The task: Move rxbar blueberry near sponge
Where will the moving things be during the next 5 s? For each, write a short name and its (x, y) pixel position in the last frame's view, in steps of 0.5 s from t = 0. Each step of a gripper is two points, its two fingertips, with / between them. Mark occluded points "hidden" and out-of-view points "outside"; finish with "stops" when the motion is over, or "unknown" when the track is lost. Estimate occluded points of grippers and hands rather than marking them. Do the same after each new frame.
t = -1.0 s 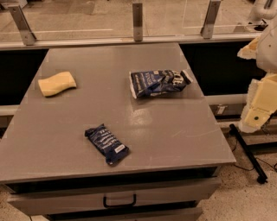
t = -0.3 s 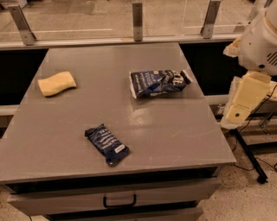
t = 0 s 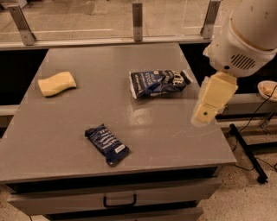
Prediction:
dark blue rxbar blueberry: (107, 144) (107, 144) (107, 144) (107, 144) (107, 144) (107, 144) (108, 142) (111, 137) (117, 126) (111, 88) (105, 71)
robot gripper with yellow fingers: (198, 123)/(205, 53) (160, 130)/(174, 63) (131, 133)/(150, 73) (113, 141)/(137, 86) (94, 148)/(124, 100) (84, 154)/(116, 114) (92, 151)/(112, 128) (101, 144)/(110, 133) (107, 132)/(115, 121) (103, 95)/(110, 84) (97, 77)/(103, 66)

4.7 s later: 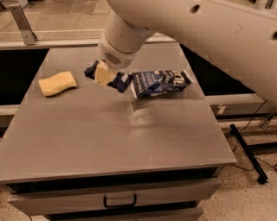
dark blue rxbar blueberry: (108, 76) (103, 68) (91, 63) (76, 57) (67, 57) (61, 62) (60, 69) (65, 77) (70, 83) (73, 87) (73, 87)
robot gripper with yellow fingers: (100, 83)/(106, 72) (95, 75)/(101, 64) (84, 70)/(89, 59) (70, 64)/(76, 53) (61, 63)/(67, 53) (56, 69)/(61, 58) (56, 76)/(61, 65) (62, 84)/(67, 73) (64, 93)/(66, 68) (65, 95)/(68, 57) (67, 84)/(77, 45)

